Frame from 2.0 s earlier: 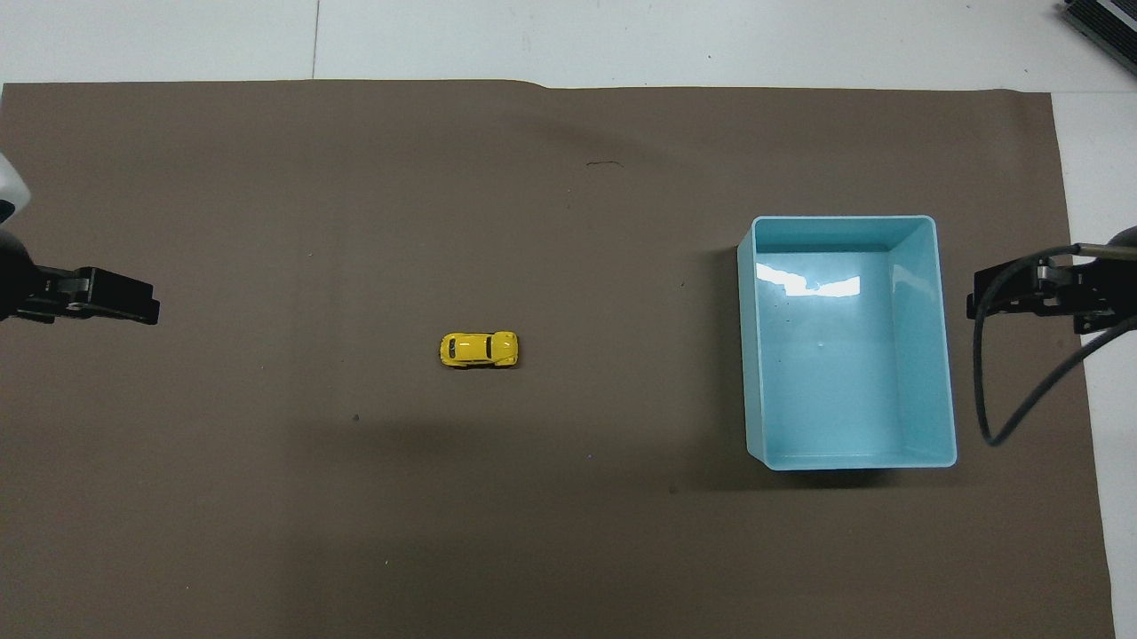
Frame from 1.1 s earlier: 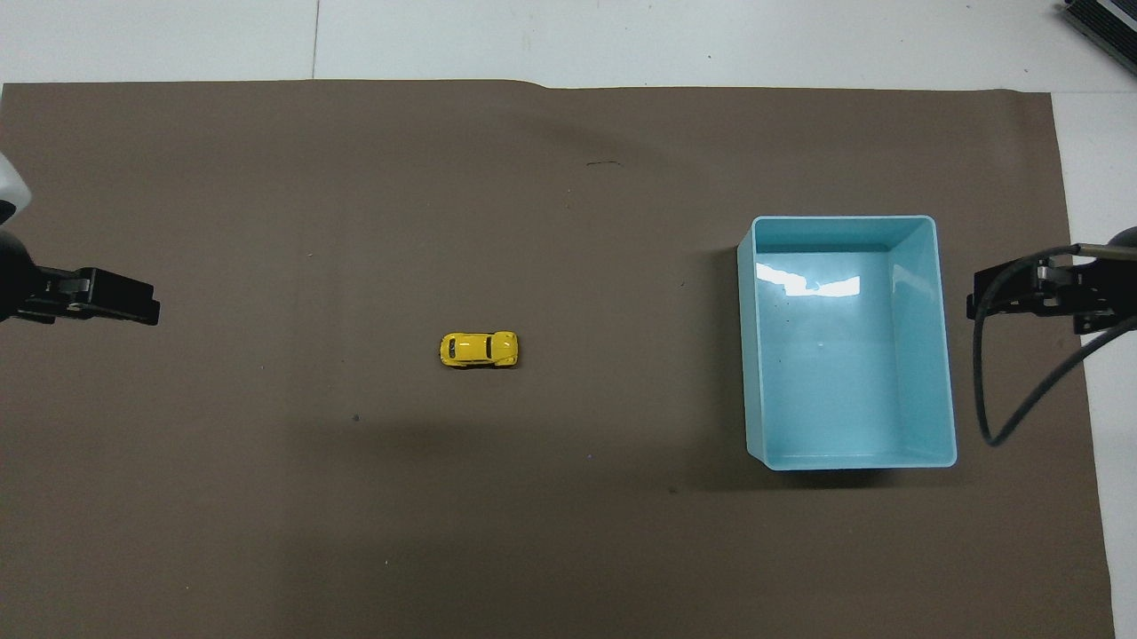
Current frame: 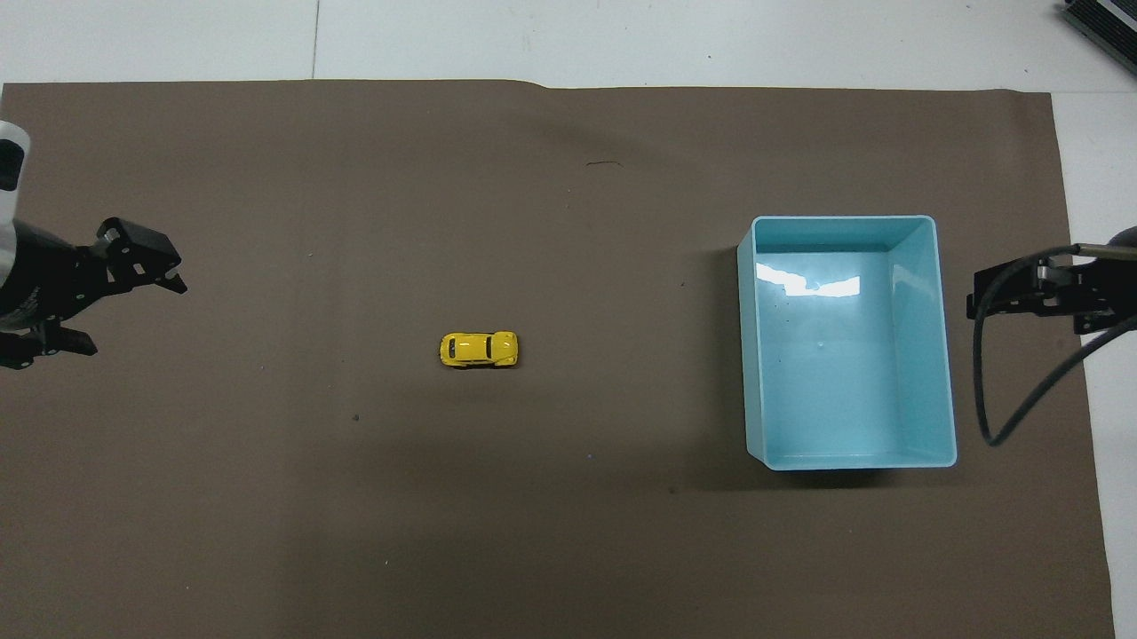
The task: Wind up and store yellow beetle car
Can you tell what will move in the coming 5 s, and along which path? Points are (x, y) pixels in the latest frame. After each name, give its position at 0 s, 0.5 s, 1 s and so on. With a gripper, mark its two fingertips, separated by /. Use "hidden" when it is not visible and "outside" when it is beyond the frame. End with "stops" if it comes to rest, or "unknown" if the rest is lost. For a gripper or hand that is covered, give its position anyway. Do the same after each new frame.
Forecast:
yellow beetle toy car: (480, 350) (480, 350) (480, 350) (480, 350) (480, 350) (480, 350) (480, 350) (480, 345) (448, 346) (383, 343) (385, 340)
robot's left gripper: (171, 284)/(86, 341) (199, 281)/(144, 363) (242, 283)/(234, 370) (315, 294)/(334, 369) (440, 314)/(451, 381) (458, 308)/(470, 371) (464, 309)/(477, 368) (473, 328)/(478, 357) (448, 330)/(451, 359) (372, 326)/(374, 356) (354, 316)/(358, 360)

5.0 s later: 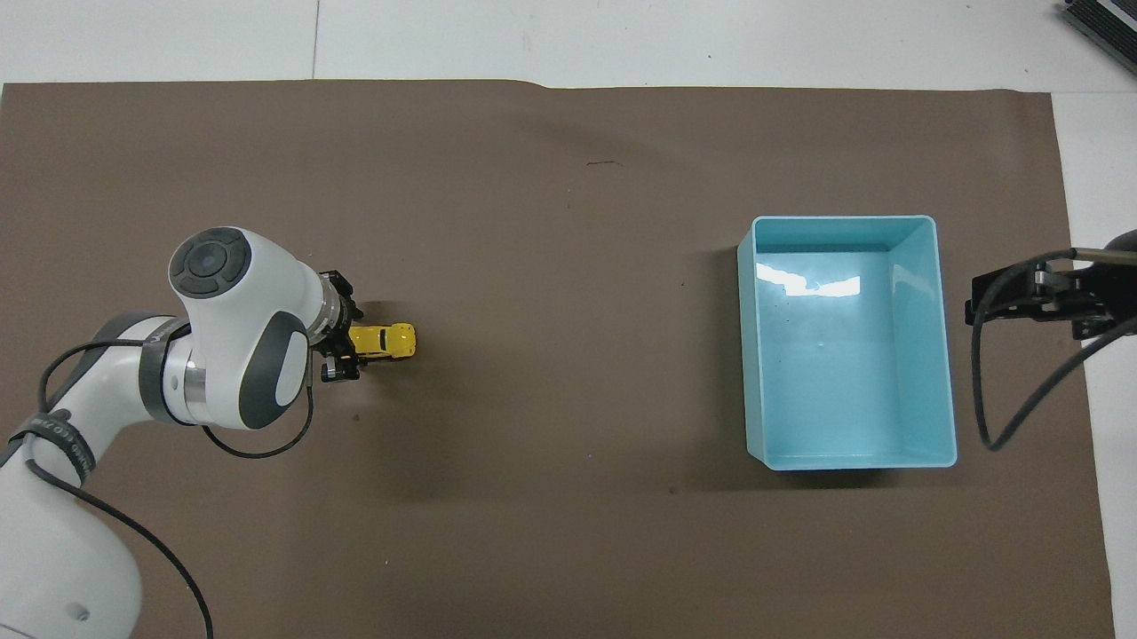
yellow beetle toy car: (378, 341) (531, 332) (685, 312) (702, 314) stops
robot's left gripper: (355, 317)/(359, 359) (337, 277)/(343, 342) (304, 232)/(314, 302) (263, 205)/(260, 283) (259, 216)/(219, 285) (243, 240)/(177, 286) (203, 279)/(120, 296) (158, 292)/(64, 302) (128, 303)/(28, 310) stops
robot's right gripper: (1074, 327)/(973, 314) (1074, 327)/(973, 314) (1074, 326)/(973, 313) (1062, 320)/(961, 309) (1007, 301)/(913, 295) (921, 281)/(835, 271) (845, 295)/(774, 249) (781, 319)/(737, 251) (737, 324)/(721, 253) (715, 327)/(710, 262) (706, 345)/(703, 284)

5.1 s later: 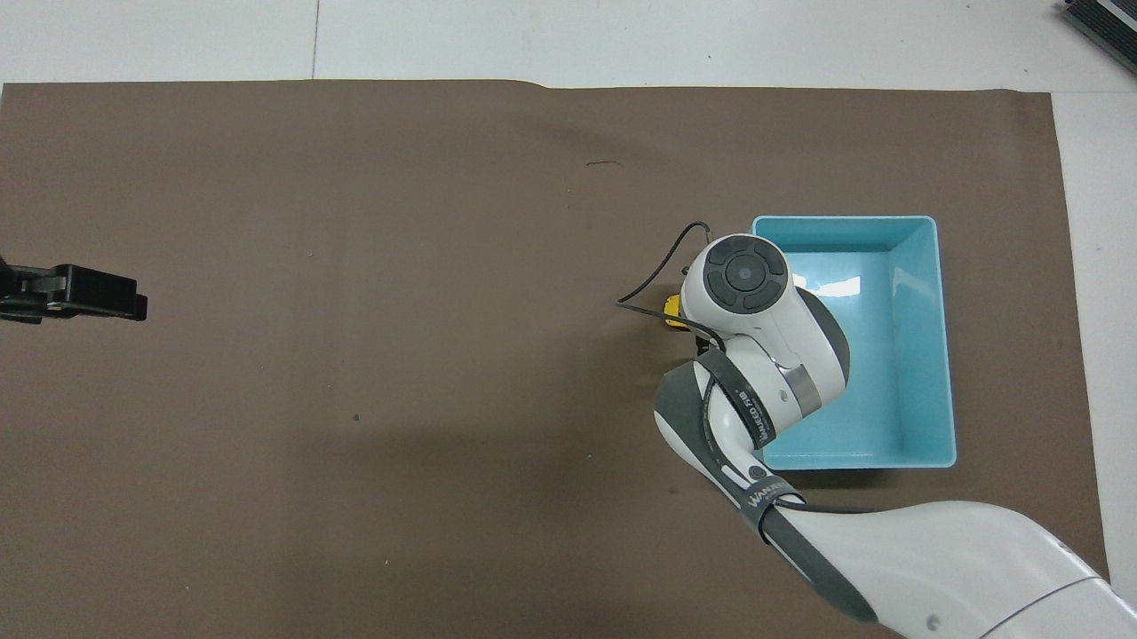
yellow beetle toy car: (702, 314) (703, 320) (702, 313) (716, 297) (746, 295) (846, 300) (872, 309) (858, 339) (835, 362) (824, 370) (821, 376)
robot's right gripper: (704, 349)/(701, 288) (705, 336)/(704, 305) (701, 324)/(699, 293) (714, 311)/(706, 277) (758, 309)/(737, 279) (856, 308)/(822, 289) (886, 306)/(850, 300) (873, 336)/(839, 335) (849, 357)/(817, 358) (837, 366)/(807, 367) (859, 362)/(797, 365)

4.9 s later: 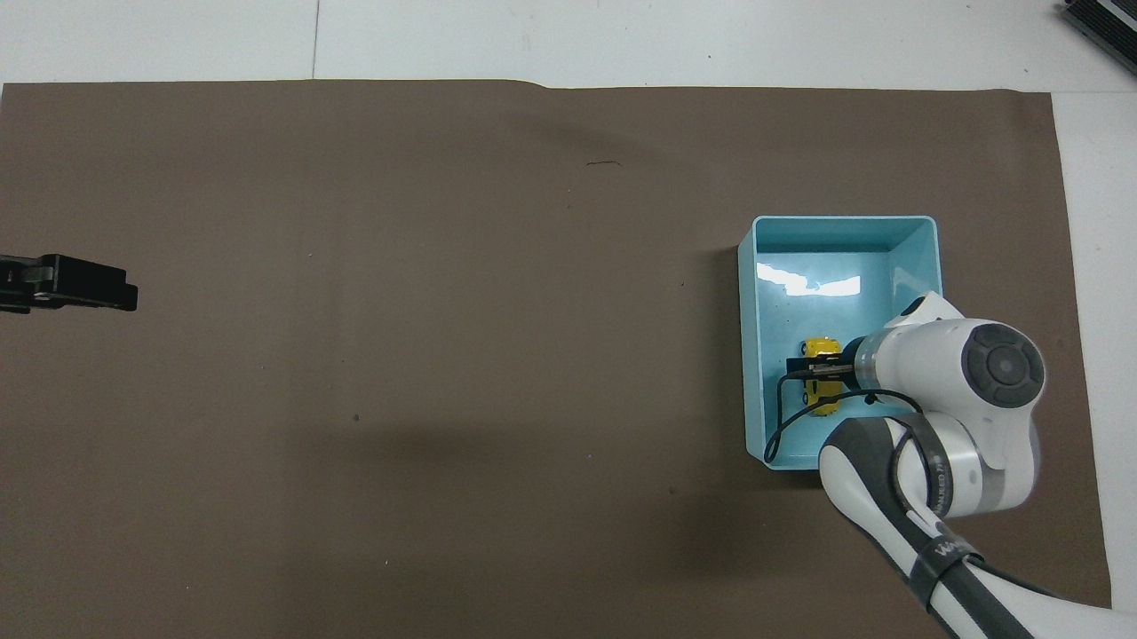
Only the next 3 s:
robot's right gripper: (855, 364)/(796, 367) (888, 337)/(820, 339) (964, 300)/(886, 297) (1041, 294)/(950, 285) (1085, 308)/(987, 294) (1117, 313)/(1016, 296) (1113, 312)/(1012, 297)

